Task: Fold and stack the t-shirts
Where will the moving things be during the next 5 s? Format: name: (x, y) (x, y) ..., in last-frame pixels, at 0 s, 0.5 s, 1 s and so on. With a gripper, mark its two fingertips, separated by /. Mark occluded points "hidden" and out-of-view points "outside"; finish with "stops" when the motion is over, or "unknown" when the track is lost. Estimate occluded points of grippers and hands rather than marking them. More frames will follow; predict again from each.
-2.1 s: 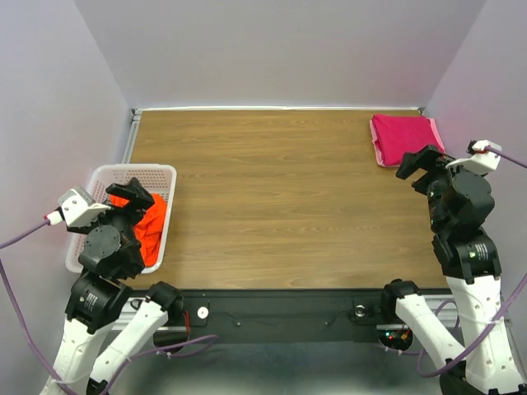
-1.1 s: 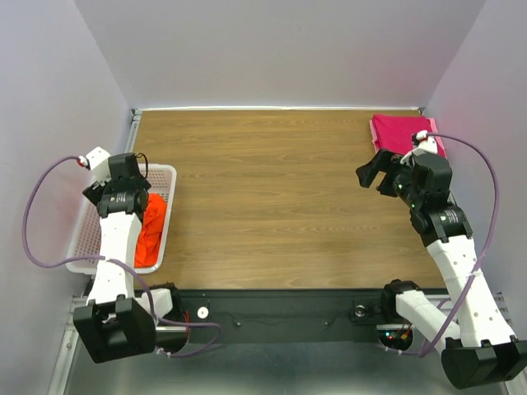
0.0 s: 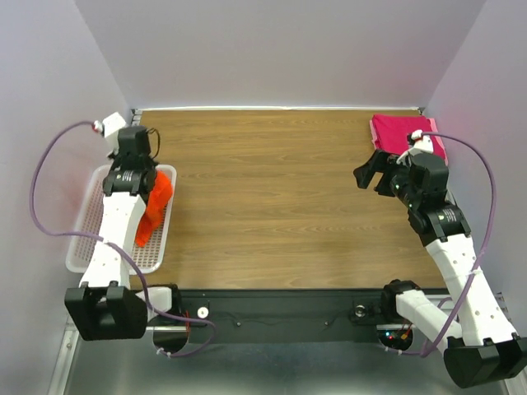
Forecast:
orange t-shirt: (142, 206) (240, 129) (295, 179) (295, 205) (295, 205) (294, 205) (292, 191) (288, 158) (301, 147) (301, 156) (296, 186)
robot's left gripper: (138, 162)/(138, 162) (235, 75)/(235, 75) (257, 113)/(284, 115) (231, 184)/(255, 182) (220, 223)/(243, 219) (229, 225)/(241, 224) (210, 199)/(210, 199) (186, 120)/(186, 120) (192, 109)/(192, 109) (173, 129)/(173, 129) (214, 137)/(214, 137)
robot's right gripper: (354, 170)/(380, 174) (355, 169)/(380, 173) (356, 169)/(382, 172) (338, 203)/(358, 208) (346, 224)/(365, 232) (351, 232)/(364, 238) (367, 211)/(367, 211) (408, 130)/(408, 130) (413, 116)/(413, 116) (454, 129)/(454, 129) (399, 129)/(399, 129)

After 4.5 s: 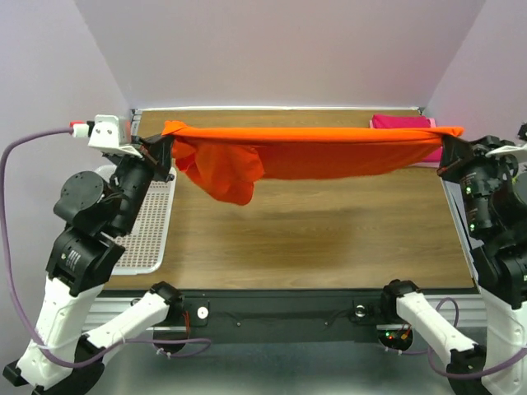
orange t-shirt: (301, 156) (296, 186) (294, 196) (295, 194) (295, 194) (295, 194) (295, 194) (295, 197) stops
robot's left gripper: (173, 130)/(173, 130) (212, 133)/(212, 133) (218, 153)/(221, 153) (204, 133)/(224, 130) (199, 198)/(220, 193) (210, 236)/(227, 234) (212, 247)/(226, 245) (227, 260)/(227, 260) stops
robot's right gripper: (452, 131)/(452, 131) (405, 125)/(405, 125) (368, 158)/(368, 158) (362, 132)/(382, 139) (360, 186)/(382, 196) (373, 212)/(391, 223) (379, 219)/(397, 231) (382, 218)/(400, 230) (385, 219)/(402, 232) (381, 223)/(390, 231) (383, 229)/(385, 231)

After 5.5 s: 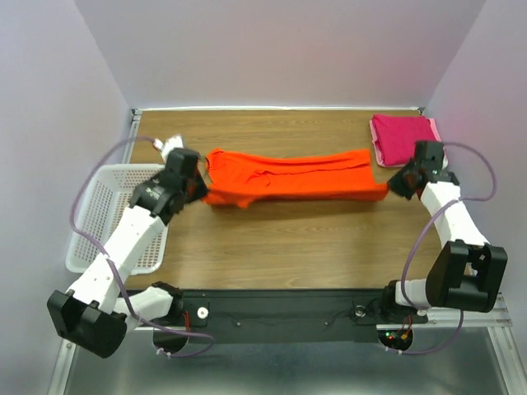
orange t-shirt: (292, 178) (289, 116) (283, 112) (282, 111) (280, 109) (279, 90) (281, 129) (278, 148) (272, 152) (277, 192) (291, 204)
robot's left gripper: (204, 189)/(204, 189) (161, 50)/(161, 50) (144, 43)/(144, 43) (124, 33)/(124, 33) (175, 4)/(175, 4) (168, 2)/(168, 2) (193, 161)/(193, 161) (173, 140)/(173, 140) (92, 114)/(92, 114) (101, 105)/(101, 105) (197, 128)/(197, 128)
robot's right gripper: (391, 186)/(391, 186) (435, 62)/(435, 62) (439, 56)/(439, 56) (447, 47)/(447, 47) (400, 42)/(400, 42) (407, 35)/(407, 35) (375, 160)/(375, 160) (392, 134)/(392, 134) (448, 89)/(448, 89) (465, 100)/(465, 100) (390, 136)/(390, 136)

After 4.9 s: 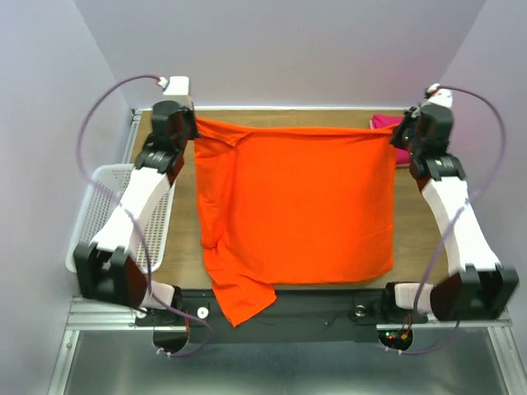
orange t-shirt: (291, 209) (288, 186) (288, 188) (288, 185) (287, 176) (288, 181) (289, 187) (289, 188) (289, 188) (289, 190) (291, 199)
robot's left gripper: (189, 117)/(189, 117) (210, 117)/(210, 117) (214, 130)/(214, 130) (210, 135)/(210, 135) (206, 103)/(206, 103) (213, 127)/(213, 127) (211, 147)/(211, 147) (213, 165)/(214, 165) (203, 161)/(215, 148) (223, 200)/(234, 195) (220, 227)/(227, 224)
robot's right gripper: (398, 127)/(398, 127) (375, 150)/(375, 150) (375, 139)/(375, 139) (375, 126)/(375, 126) (373, 112)/(373, 112) (371, 122)/(371, 122) (371, 138)/(371, 138) (369, 146)/(369, 146) (368, 147)/(375, 150) (362, 191)/(368, 195) (364, 215)/(370, 220)

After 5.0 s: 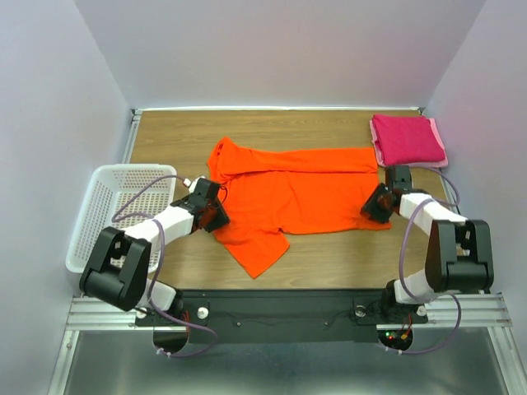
orange t-shirt: (291, 197) (294, 211) stops
robot's left gripper: (221, 225)/(228, 222) (207, 236)/(219, 230) (208, 163)/(224, 156) (224, 148)/(238, 145) (233, 155)/(235, 155) (224, 155)/(224, 155) (225, 174)/(225, 174) (220, 176)/(220, 176) (212, 166)/(232, 162) (230, 197)/(247, 188) (240, 186)/(254, 175)
robot's right gripper: (363, 213)/(370, 218) (368, 229)/(378, 239) (373, 183)/(384, 191) (368, 179)/(379, 186) (367, 182)/(377, 190) (370, 182)/(380, 189) (372, 182)/(380, 188) (378, 188)/(381, 191) (371, 175)/(384, 184) (362, 186)/(377, 196) (362, 187)/(376, 197)

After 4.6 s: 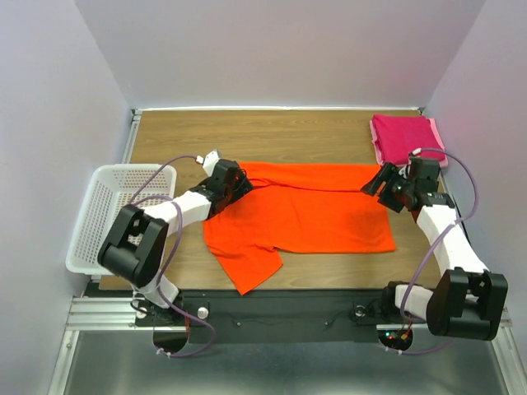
robot's left gripper: (234, 194)/(250, 184) (241, 181)/(255, 170) (251, 153)/(266, 146) (236, 157)/(254, 149) (221, 200)/(235, 198) (224, 199)/(236, 199) (229, 198)/(231, 198) (235, 183)/(235, 183) (219, 197)/(225, 196) (234, 193)/(247, 194) (248, 197)/(253, 198)

